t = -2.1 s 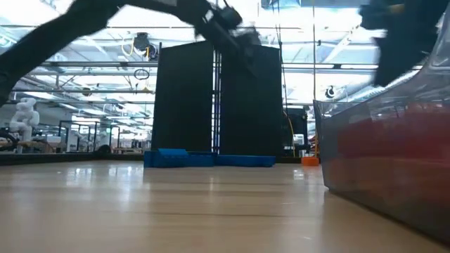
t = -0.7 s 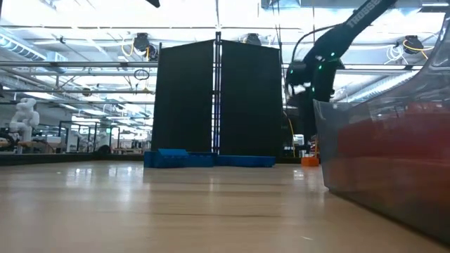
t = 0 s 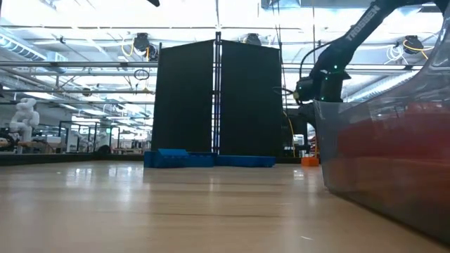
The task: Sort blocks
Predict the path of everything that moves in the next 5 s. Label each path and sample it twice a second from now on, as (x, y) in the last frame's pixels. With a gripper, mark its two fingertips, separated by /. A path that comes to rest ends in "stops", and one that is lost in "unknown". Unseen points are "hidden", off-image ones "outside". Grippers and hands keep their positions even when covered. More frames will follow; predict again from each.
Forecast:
red block: (310, 161) (310, 161) (310, 161) (310, 161) (310, 161) (309, 162) (309, 163) (309, 163) (309, 163) (308, 163) (288, 163)
robot's left gripper: (163, 2)/(163, 2) (164, 0)/(164, 0) outside outside outside outside stops
robot's right gripper: (321, 147)/(321, 147) (307, 115)/(307, 115) (304, 134)/(304, 134) (309, 144)/(309, 144) (311, 153)/(311, 153) (313, 155)/(313, 155) (297, 134)/(297, 134) (310, 138)/(310, 138) (311, 144)/(311, 144) (313, 157)/(313, 157) (278, 154)/(278, 154)

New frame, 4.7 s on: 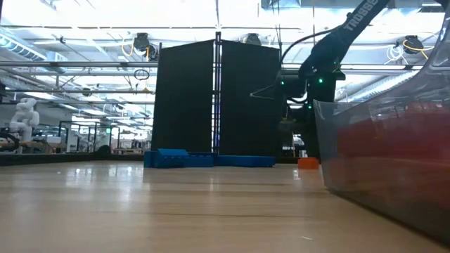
red block: (308, 163) (275, 163) (256, 164) (256, 164) (256, 164) (256, 164) (256, 164) (264, 122) (295, 53) hidden hidden
robot's left gripper: outside outside (202, 21)/(202, 21) (248, 95)/(254, 84) (253, 127)/(269, 123) (257, 155)/(276, 157) (259, 172)/(267, 174) (270, 126)/(277, 125) (301, 45)/(308, 37) (344, 3)/outside outside
robot's right gripper: (314, 163)/(314, 163) (241, 120)/(241, 120) (295, 12)/(295, 12) outside outside/(358, 6) outside/(374, 6) outside/(378, 6) stops

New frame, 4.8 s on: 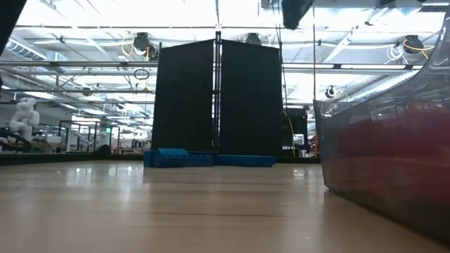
blue block: (199, 161) (199, 161) (199, 161) (199, 161) (199, 161) (199, 161) (205, 161) (232, 164) stops
green block: hidden hidden hidden hidden hidden hidden hidden (111, 157) (98, 157) stops
robot's left gripper: outside (446, 13)/outside outside (237, 55)/(251, 53) (215, 112)/(227, 114) (206, 139)/(215, 142) (207, 149)/(210, 151) (224, 132)/(224, 132) (224, 123)/(224, 123) (207, 136)/(212, 136) (204, 151)/(210, 152)
robot's right gripper: outside/(378, 7) (375, 1)/(376, 9) (376, 30)/(377, 38) (356, 39)/(356, 46) (358, 40)/(356, 46) (357, 40)/(355, 46) (347, 37)/(347, 43) (343, 34)/(343, 40) stops

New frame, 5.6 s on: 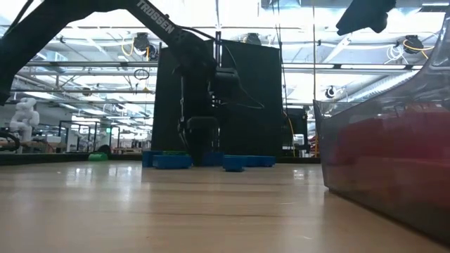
blue block: (209, 159) (227, 111) hidden hidden hidden hidden hidden hidden hidden hidden hidden
robot's left gripper: (200, 154)/(202, 154) (217, 108)/(218, 107) outside outside outside outside outside (245, 39)/(252, 31) (234, 78)/(245, 65) (239, 96)/(258, 86) (235, 105)/(260, 96)
robot's right gripper: (337, 30)/(338, 36) (339, 31)/(339, 37) outside outside outside outside outside (366, 21)/(364, 28) outside outside outside

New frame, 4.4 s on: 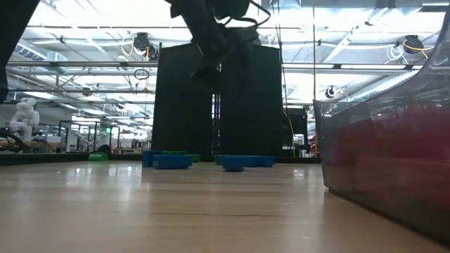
blue block: (233, 164) (232, 164) (231, 164) (233, 164) (236, 164) (277, 51) hidden hidden hidden hidden hidden
robot's left gripper: (238, 92)/(255, 81) (237, 106)/(261, 96) (236, 139)/(266, 133) (234, 158)/(263, 156) (244, 158)/(256, 158) (285, 51)/(295, 43) outside outside outside outside outside
robot's right gripper: outside outside outside outside outside (373, 29)/(375, 48) outside outside outside outside outside

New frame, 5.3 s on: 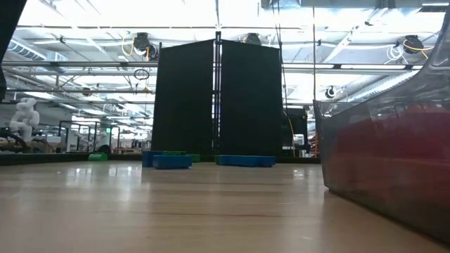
robot's left gripper: outside outside outside outside outside outside (287, 1)/outside (280, 15)/outside (251, 78)/(271, 70) (188, 133)/(198, 142) (182, 140)/(191, 145)
robot's right gripper: outside outside outside outside outside outside outside/(449, 22) outside outside outside outside

